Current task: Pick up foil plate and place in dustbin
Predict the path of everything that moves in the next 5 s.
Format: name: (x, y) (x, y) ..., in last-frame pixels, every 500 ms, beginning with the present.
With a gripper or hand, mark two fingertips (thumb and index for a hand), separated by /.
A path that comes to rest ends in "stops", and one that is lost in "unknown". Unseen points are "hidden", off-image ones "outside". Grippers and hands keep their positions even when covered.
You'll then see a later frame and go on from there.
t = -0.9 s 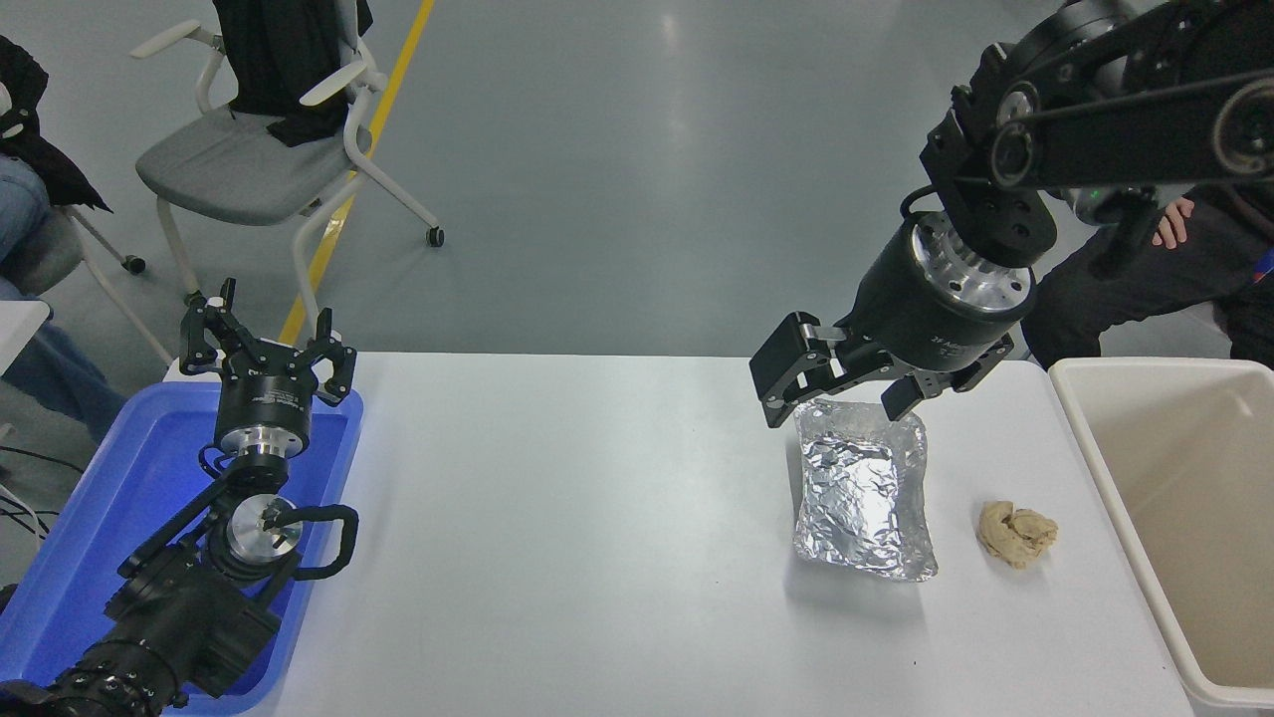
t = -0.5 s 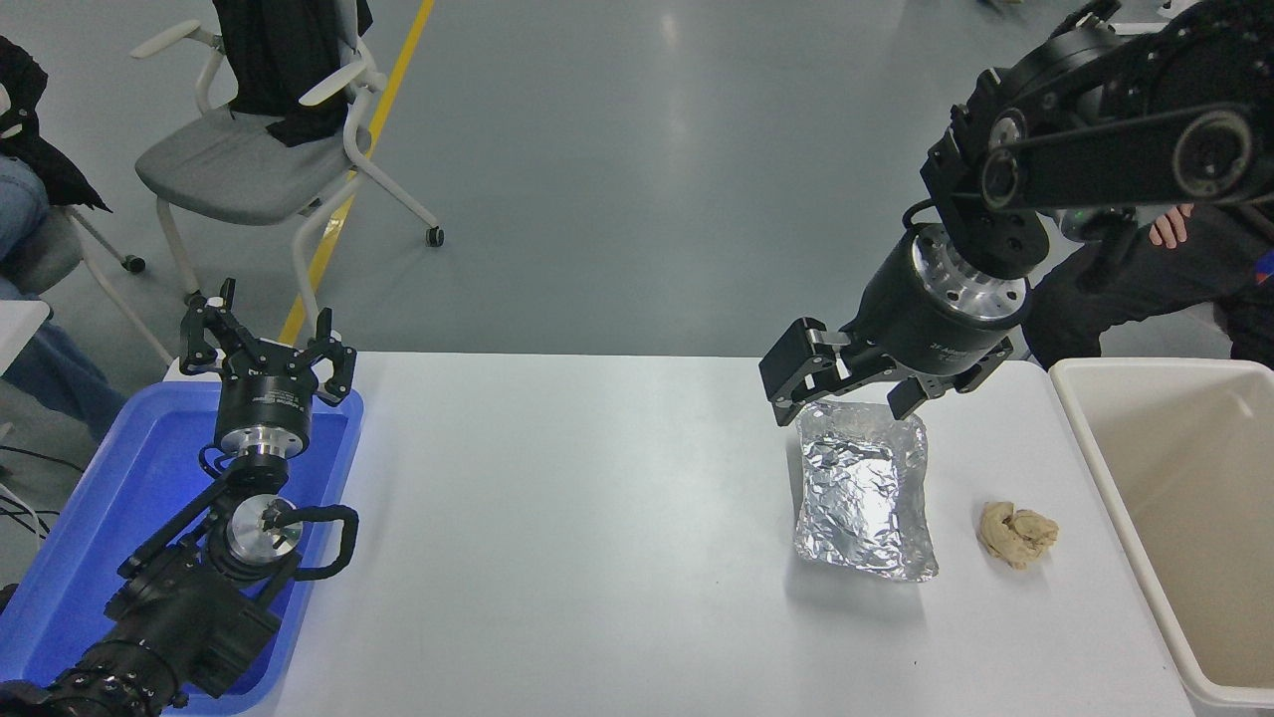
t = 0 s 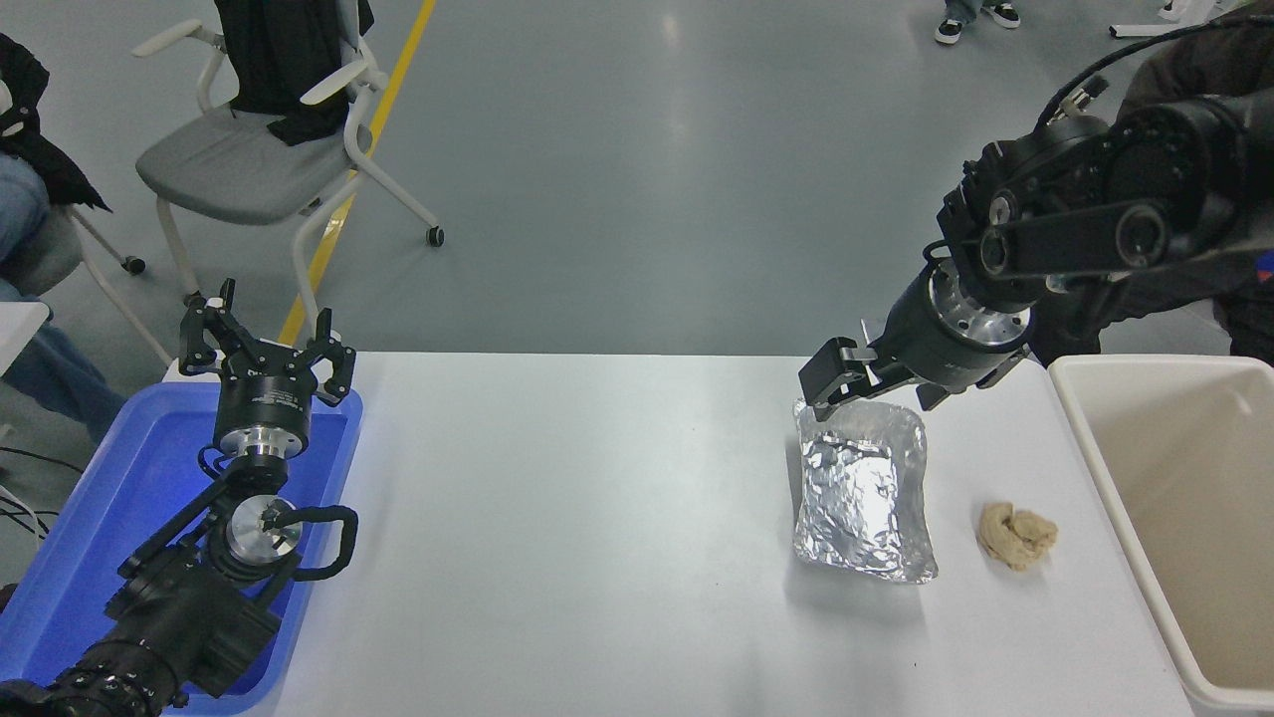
silver foil plate: (862, 490) (862, 490) (862, 490) (862, 490) (864, 490) (871, 472) (896, 405) (940, 342) (1048, 331) (1213, 363) (1269, 428)
seated person's hand: outside (1192, 211)/(1186, 241) (1192, 209)/(1186, 239) (1192, 209)/(1186, 239) (1192, 209)/(1186, 239) (1192, 209)/(1186, 239) (1192, 206)/(1186, 238) outside (1206, 221)/(1198, 247) (1211, 232)/(1201, 256) (1214, 234)/(1205, 257)
robot's right gripper: (821, 412)/(918, 404) (898, 414)/(983, 410) (910, 453)/(985, 461) (903, 486)/(971, 499) (915, 498)/(915, 498) (916, 478)/(916, 478) (955, 389)/(955, 389) (999, 315)/(999, 315) (1070, 304)/(1070, 304) outside outside

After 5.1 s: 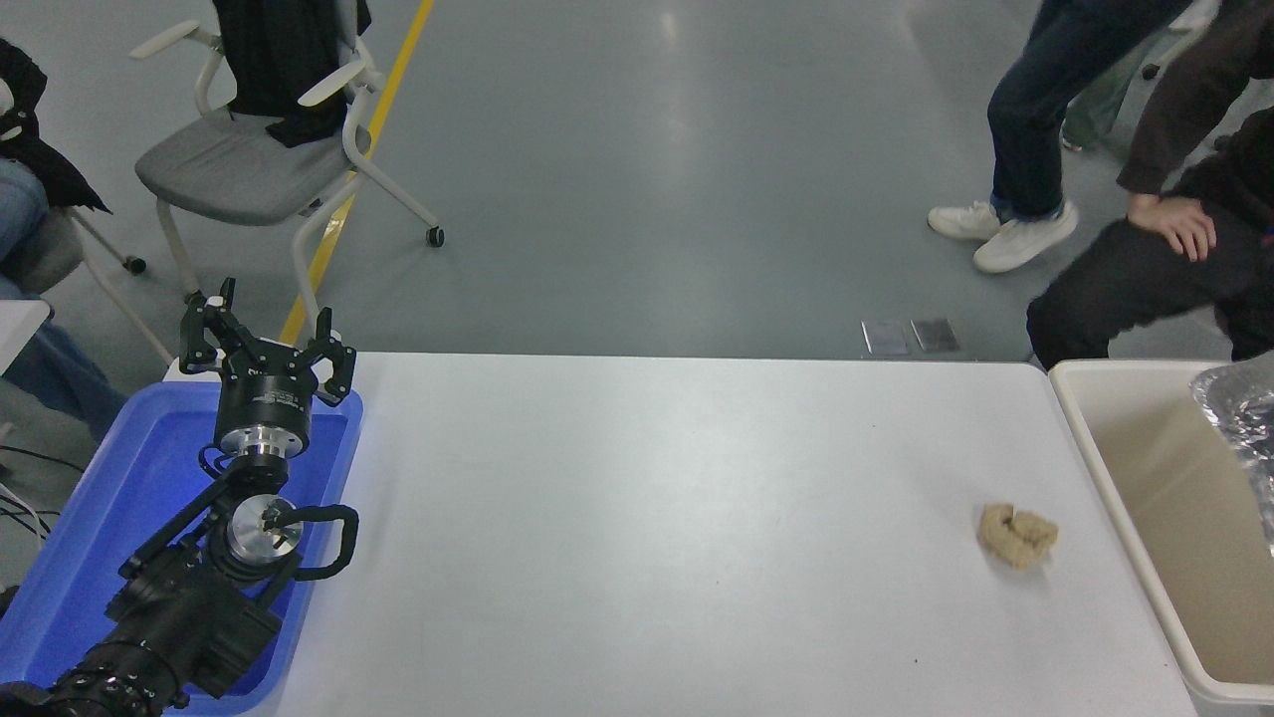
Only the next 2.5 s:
silver foil plate: (1272, 446) (1224, 499) (1210, 542) hidden hidden hidden
walking person's left hand in image: outside outside outside (571, 6)/(561, 9) (391, 52)/(375, 69) (328, 104)/(305, 110)
walking person's right hand in image: outside outside outside (586, 15)/(600, 31) (636, 101)/(648, 109) (595, 90)/(607, 100)
robot's right gripper: outside outside (1210, 472)/outside (1166, 433)/(1265, 435) (1042, 394)/(1131, 395) (869, 381)/(961, 380)

